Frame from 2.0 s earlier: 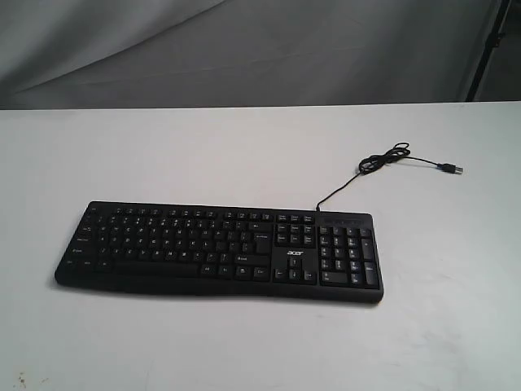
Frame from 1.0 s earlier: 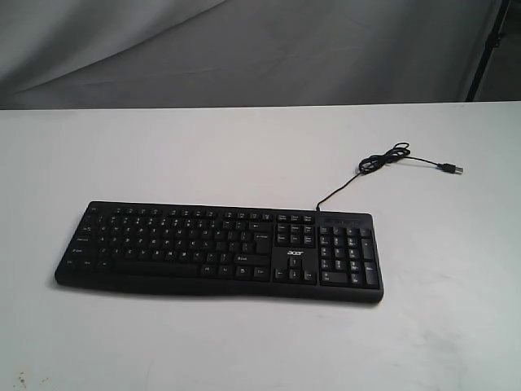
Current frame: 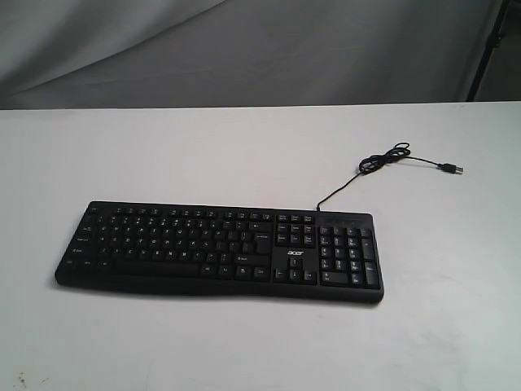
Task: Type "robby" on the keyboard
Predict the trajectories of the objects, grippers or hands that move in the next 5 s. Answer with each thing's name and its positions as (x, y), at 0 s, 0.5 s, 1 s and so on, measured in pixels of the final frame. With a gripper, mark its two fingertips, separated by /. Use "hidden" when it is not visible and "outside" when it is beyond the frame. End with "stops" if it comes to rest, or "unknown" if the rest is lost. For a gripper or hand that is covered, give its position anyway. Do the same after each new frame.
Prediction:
robot's right gripper: outside outside (412, 12)/(412, 12) (259, 80)/(259, 80) (168, 147)/(168, 147) (148, 173)/(148, 173) (119, 194)/(119, 194) (106, 211)/(106, 211) (117, 205)/(117, 205) (126, 216)/(126, 216) (127, 218)/(127, 218)

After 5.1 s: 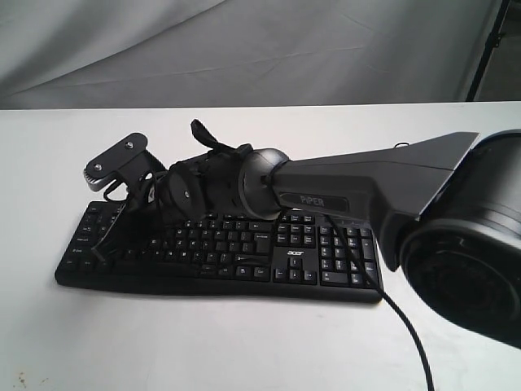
robot's right gripper: (128, 218)/(128, 218) (132, 217)/(132, 217) (136, 224)/(136, 224) (132, 215)/(132, 215) (146, 205)/(146, 205) (187, 209)/(187, 209) (193, 213)/(193, 213) (197, 216)/(197, 216) (197, 215)/(197, 215) (201, 228)/(201, 228) (200, 223)/(200, 223)

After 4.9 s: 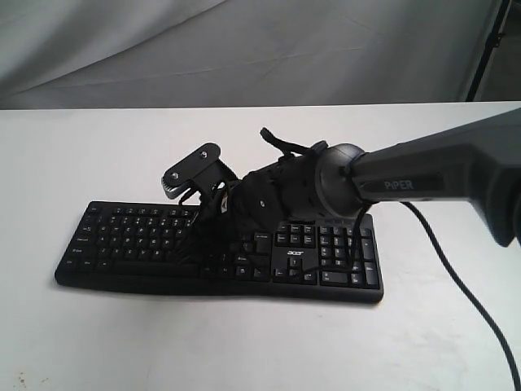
robot's right gripper: (201, 227)/(201, 227) (195, 216)/(195, 216) (155, 216)/(155, 216) (148, 240)/(148, 240) (138, 236)/(138, 236) (149, 236)/(149, 236) (151, 241)/(151, 241) (153, 246)/(153, 246) (153, 247)/(153, 247) (149, 238)/(149, 238) (149, 237)/(149, 237)

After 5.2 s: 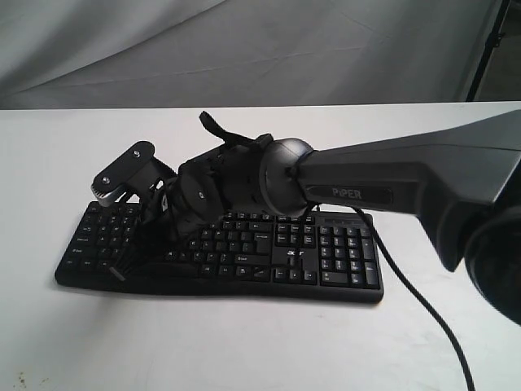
robot's right gripper: (148, 234)/(148, 234) (155, 218)/(155, 218) (152, 212)/(152, 212) (163, 217)/(163, 217) (164, 220)/(164, 220) (165, 224)/(165, 224) (154, 192)/(154, 192) (166, 153)/(166, 153) (288, 116)/(288, 116) (329, 117)/(329, 117) (344, 117)/(344, 117)

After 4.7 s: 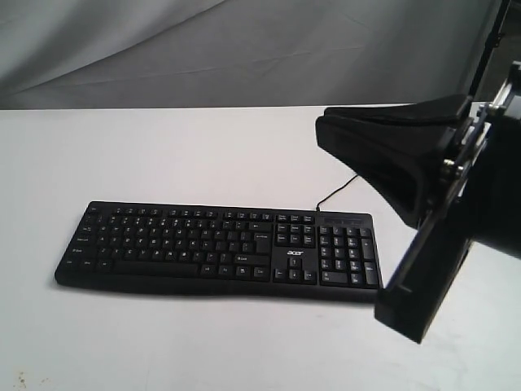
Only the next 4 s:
robot's right gripper: (329, 117)/(329, 117) (447, 88)/(447, 88) outside outside outside outside stops

